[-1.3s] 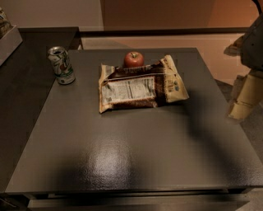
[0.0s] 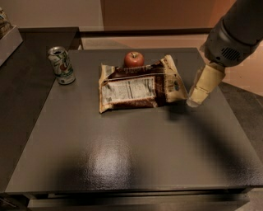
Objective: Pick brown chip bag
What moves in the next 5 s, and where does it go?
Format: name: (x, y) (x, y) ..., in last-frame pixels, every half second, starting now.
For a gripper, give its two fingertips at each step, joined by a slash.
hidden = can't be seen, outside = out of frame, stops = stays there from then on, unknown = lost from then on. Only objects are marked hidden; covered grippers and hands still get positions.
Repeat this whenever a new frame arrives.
brown chip bag: (141, 86) (141, 86) (141, 86) (140, 86) (139, 87) (138, 87) (139, 87) (144, 84) (149, 80) (153, 69) (156, 59)
robot gripper: (192, 104)/(201, 49) (181, 100)/(191, 52) (169, 97)/(182, 55) (160, 95)/(173, 58) (156, 97)/(168, 62) (153, 97)/(164, 69) (156, 92)/(162, 78) (161, 86)/(163, 81) (166, 77)/(169, 73) (172, 65)/(174, 60) (177, 53)/(179, 48)

